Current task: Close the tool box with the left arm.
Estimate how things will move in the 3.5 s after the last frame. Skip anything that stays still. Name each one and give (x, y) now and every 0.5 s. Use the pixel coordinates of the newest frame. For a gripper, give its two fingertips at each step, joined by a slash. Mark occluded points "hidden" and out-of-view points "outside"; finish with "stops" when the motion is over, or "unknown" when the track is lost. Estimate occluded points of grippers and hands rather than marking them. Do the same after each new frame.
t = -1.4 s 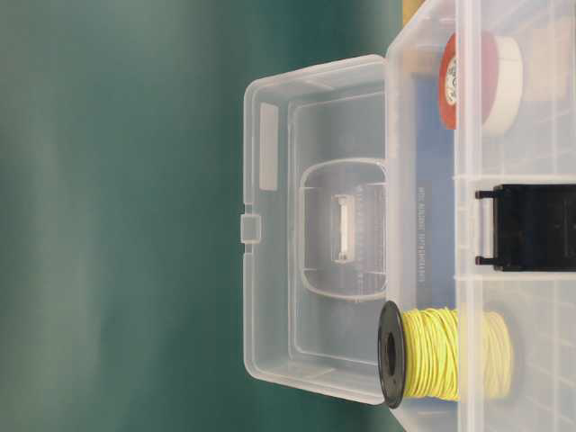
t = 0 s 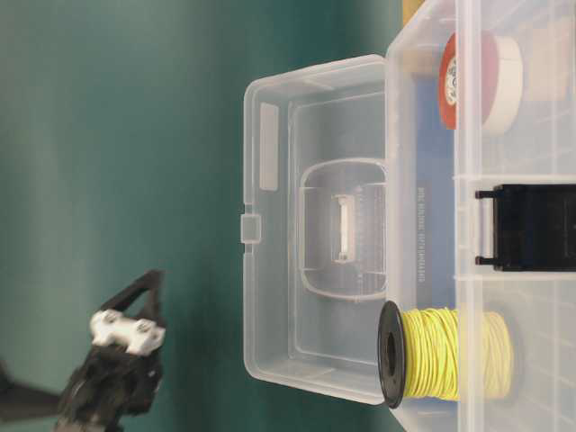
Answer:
clear plastic tool box lid: (315, 229) (316, 229) (312, 229) (299, 229) (280, 229) (372, 222) (392, 220) (392, 220)
black robot gripper: (156, 271)/(162, 274) (225, 265)/(231, 270) (258, 258)/(264, 264) (232, 258)/(239, 266) (196, 270)/(203, 282) (232, 335)/(233, 371) (107, 378)/(113, 397) outside

